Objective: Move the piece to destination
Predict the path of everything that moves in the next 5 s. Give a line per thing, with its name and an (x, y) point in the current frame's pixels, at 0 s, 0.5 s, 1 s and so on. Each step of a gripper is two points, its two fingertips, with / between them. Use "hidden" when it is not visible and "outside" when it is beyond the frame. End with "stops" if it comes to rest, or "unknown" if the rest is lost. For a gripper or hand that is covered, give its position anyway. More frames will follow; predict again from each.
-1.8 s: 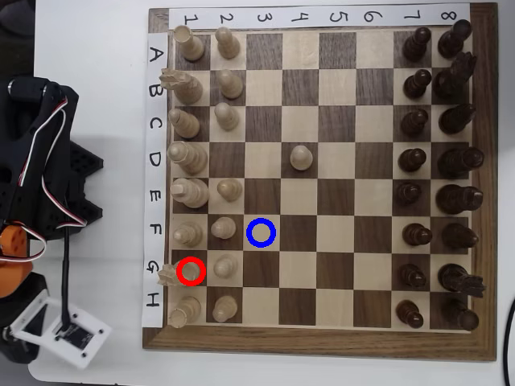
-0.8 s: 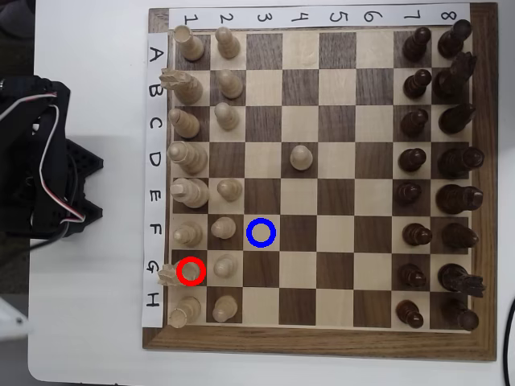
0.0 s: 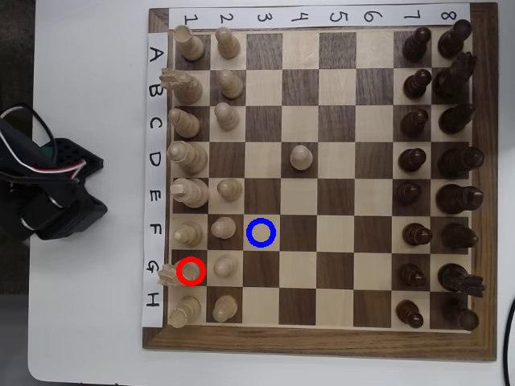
gripper: outside outside (111, 342)/outside (165, 307)/outside (190, 302)/(158, 382) (199, 286)/(174, 351) (189, 276)/(168, 328) (180, 265)/(163, 309) (178, 265)/(167, 293) (182, 261)/(171, 291) (191, 267)/(179, 300)

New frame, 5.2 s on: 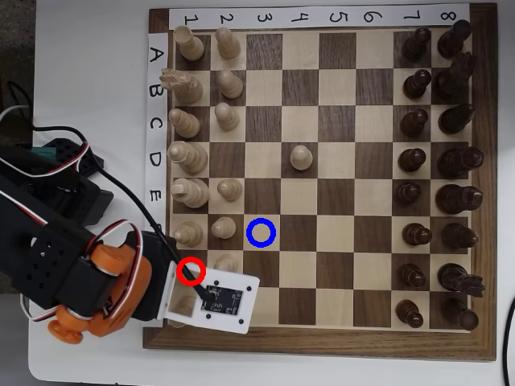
gripper: (189, 265)/(176, 298) (188, 266)/(175, 298) (186, 265)/(173, 296) (189, 267)/(177, 297) (187, 268)/(176, 294) (188, 269)/(179, 290) (187, 270)/(180, 286) (183, 268)/(177, 282) (183, 269)/(177, 281) (184, 271)/(179, 284) (181, 274)/(175, 287)

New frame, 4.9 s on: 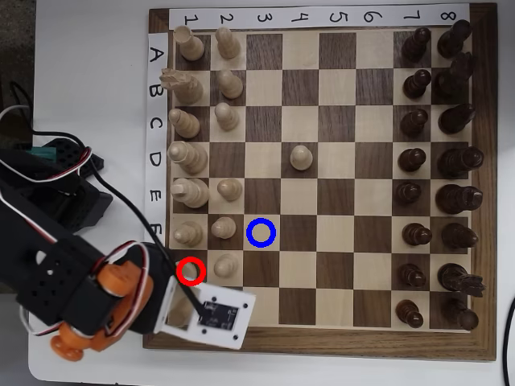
light wooden knight: (177, 275) (171, 276) (166, 281) (160, 288) (161, 280) (174, 255) (214, 237) (247, 235) (262, 235) (275, 237) (276, 241)
gripper: (183, 272)/(177, 285) (175, 273)/(170, 287) (177, 282)/(171, 296) (180, 291)/(173, 306) (190, 284)/(184, 301) (215, 246)/(211, 264) (253, 222)/(251, 239) (268, 222)/(266, 239) (271, 218)/(269, 234) (293, 223)/(290, 238) (296, 230)/(293, 244)

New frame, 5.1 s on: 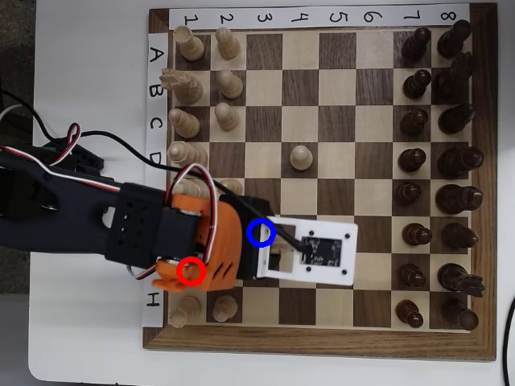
light wooden knight: (276, 242) (266, 237) (261, 234) (261, 233) (261, 233) (260, 233) (261, 232) (264, 231) stops
gripper: (294, 233)/(291, 247) (286, 234)/(282, 248) (281, 225)/(278, 239) (282, 225)/(279, 239) (282, 225)/(279, 239) (269, 222)/(266, 236) (260, 217)/(258, 234) (264, 213)/(261, 248) (256, 210)/(254, 246) (255, 214)/(253, 237) (252, 221)/(251, 230)

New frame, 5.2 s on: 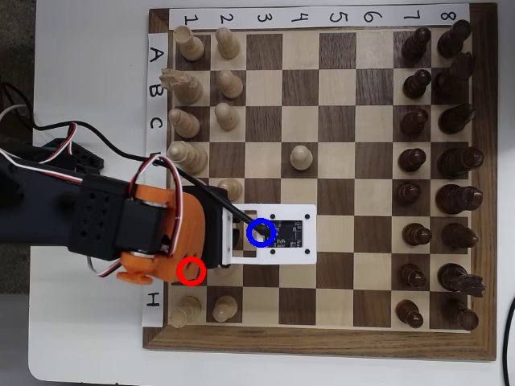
gripper: (250, 222)/(249, 225) (248, 229)/(248, 229) (223, 272)/(223, 272) (131, 372)/(131, 373) outside (42, 383)/(41, 384) (65, 363)/(64, 364) stops

